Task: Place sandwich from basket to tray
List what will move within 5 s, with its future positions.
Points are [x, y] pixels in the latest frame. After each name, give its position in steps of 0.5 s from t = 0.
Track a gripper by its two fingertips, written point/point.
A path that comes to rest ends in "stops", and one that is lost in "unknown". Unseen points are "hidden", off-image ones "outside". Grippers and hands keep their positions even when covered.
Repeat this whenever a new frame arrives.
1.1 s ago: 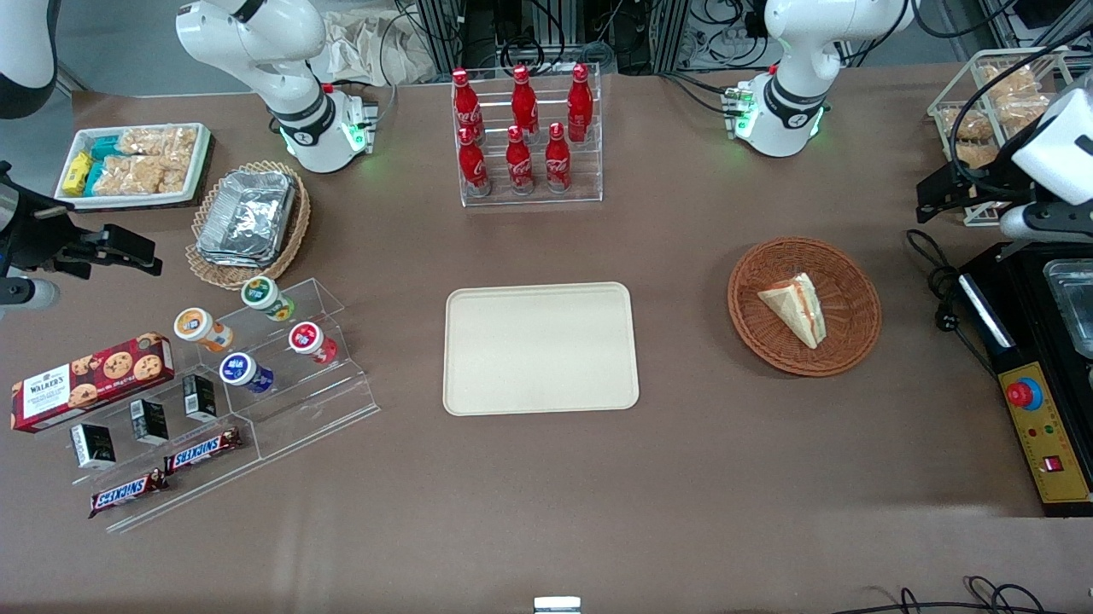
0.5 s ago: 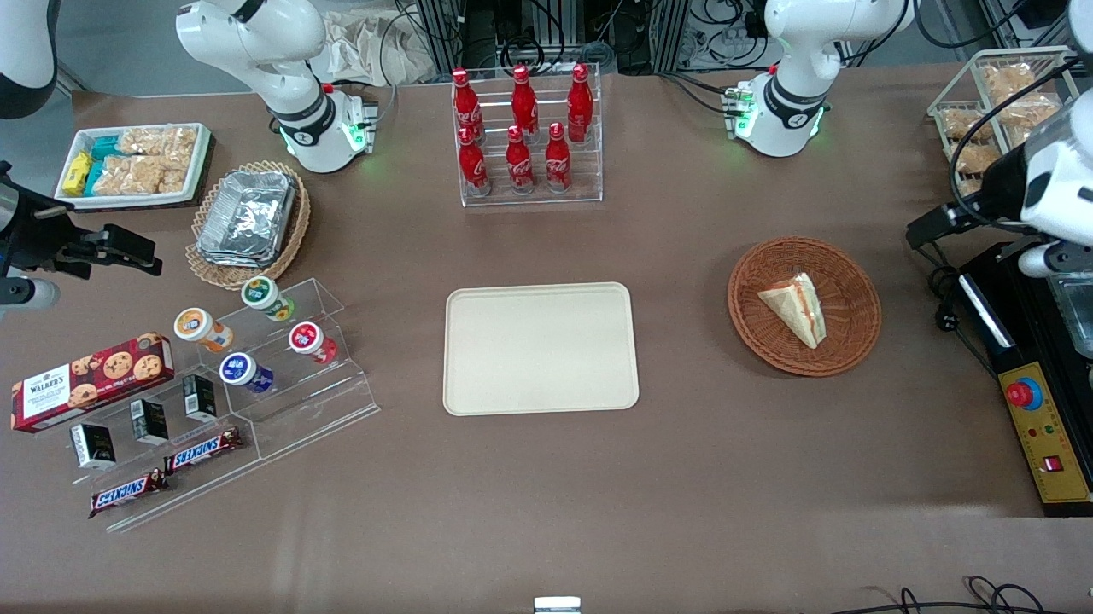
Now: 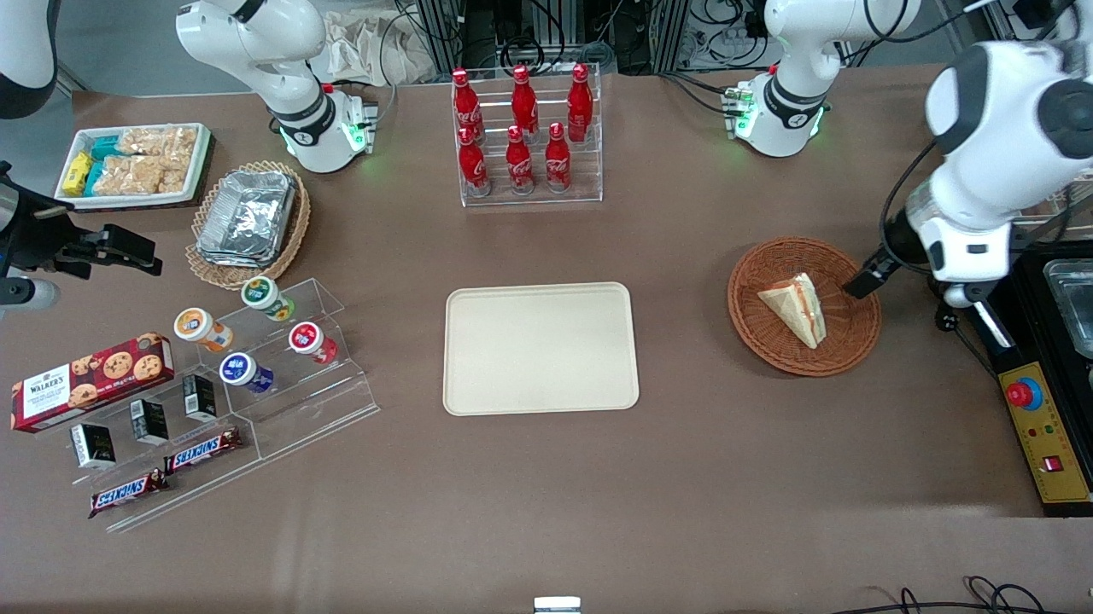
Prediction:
triangular sandwich: [796, 309] [796, 309] [796, 309] [796, 309] [799, 316] [809, 297] [750, 295] [664, 326] [624, 343] [610, 347] [606, 348]
gripper: [850, 293]/[884, 254] [812, 299]/[839, 267] [793, 299]/[821, 269] [784, 304]/[808, 279] [791, 304]/[802, 293] [799, 278]/[808, 272] [746, 260]/[758, 257] [647, 294]/[658, 291] [612, 325]/[622, 324] [602, 329]/[613, 327] [586, 334]/[622, 329]

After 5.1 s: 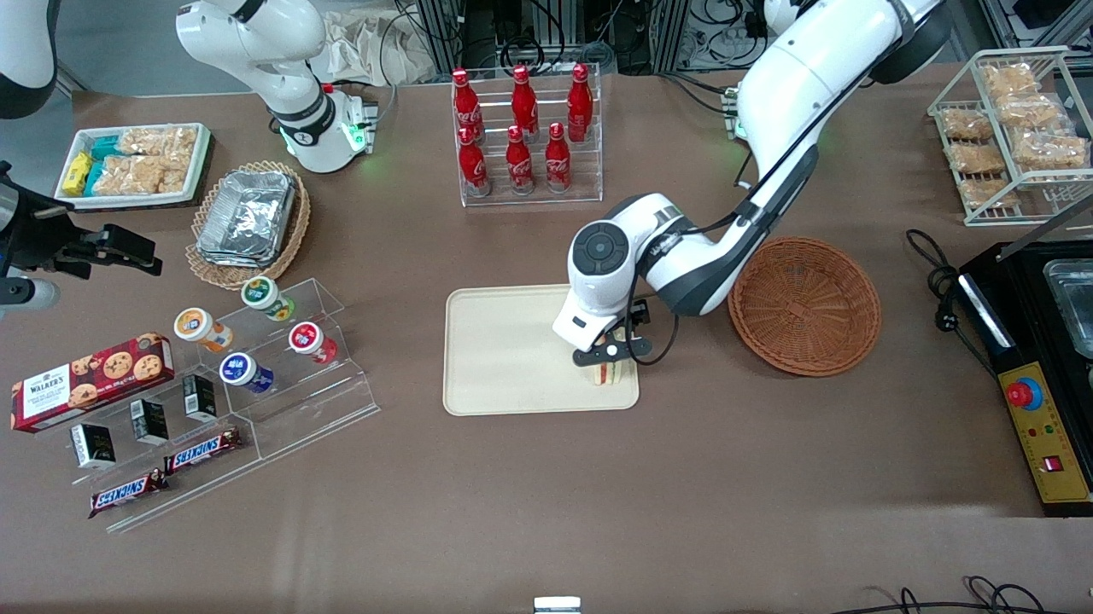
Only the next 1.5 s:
gripper: [583, 337]/[628, 329] [654, 329]/[708, 308] [788, 277]/[848, 256] [891, 207]/[960, 209]

